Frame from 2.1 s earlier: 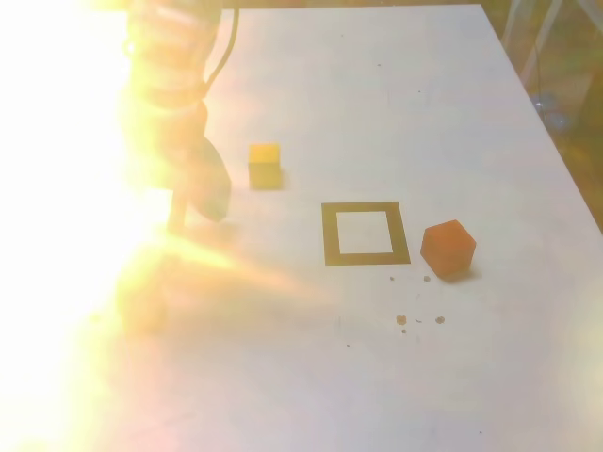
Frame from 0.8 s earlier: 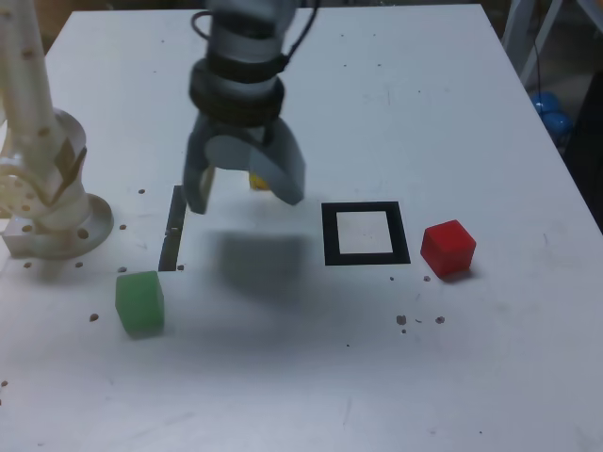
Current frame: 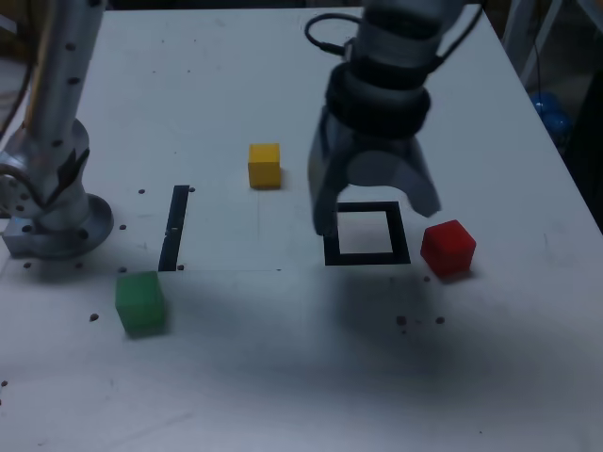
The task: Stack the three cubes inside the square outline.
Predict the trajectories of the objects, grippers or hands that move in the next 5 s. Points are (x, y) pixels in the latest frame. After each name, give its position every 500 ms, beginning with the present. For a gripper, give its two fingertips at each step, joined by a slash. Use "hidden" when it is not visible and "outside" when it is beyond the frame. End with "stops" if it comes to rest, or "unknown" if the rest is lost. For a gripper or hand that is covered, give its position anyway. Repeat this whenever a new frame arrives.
red cube: (449, 250) (449, 250) (449, 250) (449, 250) (446, 249) (434, 242) (390, 224) (371, 224) (368, 224) stops
gripper: (411, 228)/(325, 218) (451, 248)/(366, 242) (473, 257)/(394, 253) (474, 267)/(410, 264) (450, 267)/(422, 266) (439, 259)/(412, 258) (405, 238)/(376, 234) (377, 242)/(348, 236) (379, 238)/(351, 233) (420, 248)/(341, 233) (393, 213)/(312, 203)

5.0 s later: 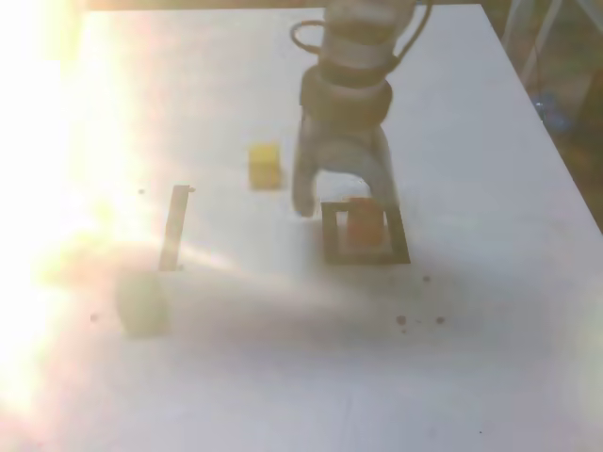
yellow cube: (265, 166) (265, 166) (265, 166) (265, 166) (265, 166) (261, 165) (275, 155) (327, 155) (361, 180) (365, 187) (369, 195)
gripper: (393, 213)/(312, 203) (333, 170)/(253, 157) (293, 164)/(220, 148) (291, 183)/(232, 169) (267, 178)/(242, 173) (269, 178)/(244, 173) (287, 170)/(262, 164) (340, 170)/(312, 164) (374, 195)/(345, 188) (378, 203)/(349, 196) (428, 216)/(346, 195)

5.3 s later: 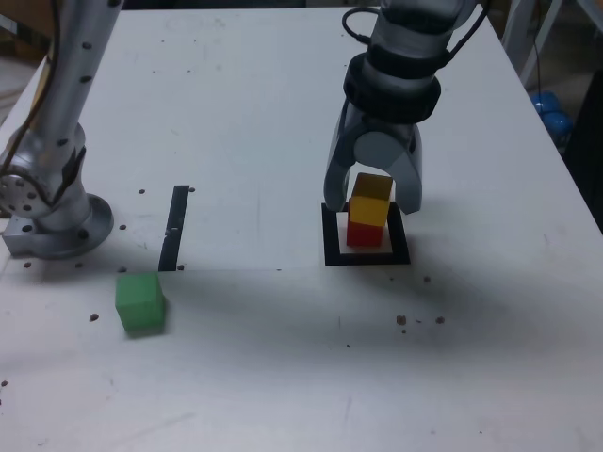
green cube: (140, 301) (140, 301) (140, 301) (140, 301) (140, 301) (140, 301) (136, 300) (133, 299) (139, 283) (205, 193) (282, 165)
gripper: (425, 218)/(342, 197) (394, 189)/(309, 171) (297, 184)/(209, 164) (216, 220)/(123, 201) (175, 277)/(80, 255) (166, 319)/(77, 292) (146, 339)/(83, 316) (134, 331)/(103, 321) (147, 312)/(116, 302) (216, 226)/(185, 217) (301, 186)/(270, 176)

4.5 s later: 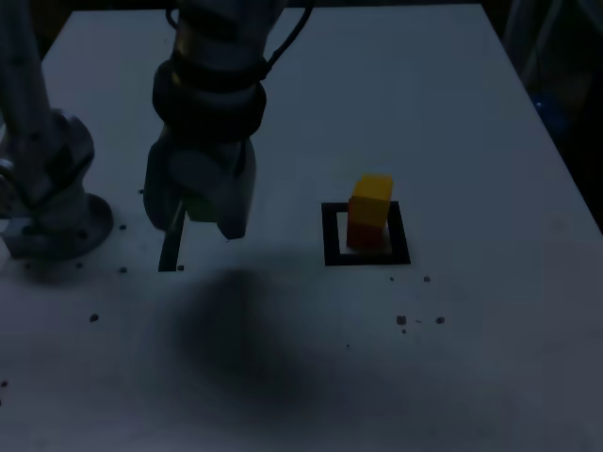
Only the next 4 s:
green cube: (205, 193) (282, 165) (346, 144) (356, 155) (366, 165) (374, 173) stops
gripper: (216, 226)/(185, 217) (301, 186)/(270, 176) (359, 175)/(329, 165) (370, 188)/(341, 177) (424, 212)/(341, 179) (421, 214)/(335, 179) (360, 165)/(272, 138) (266, 185)/(180, 162) (224, 219)/(142, 198)

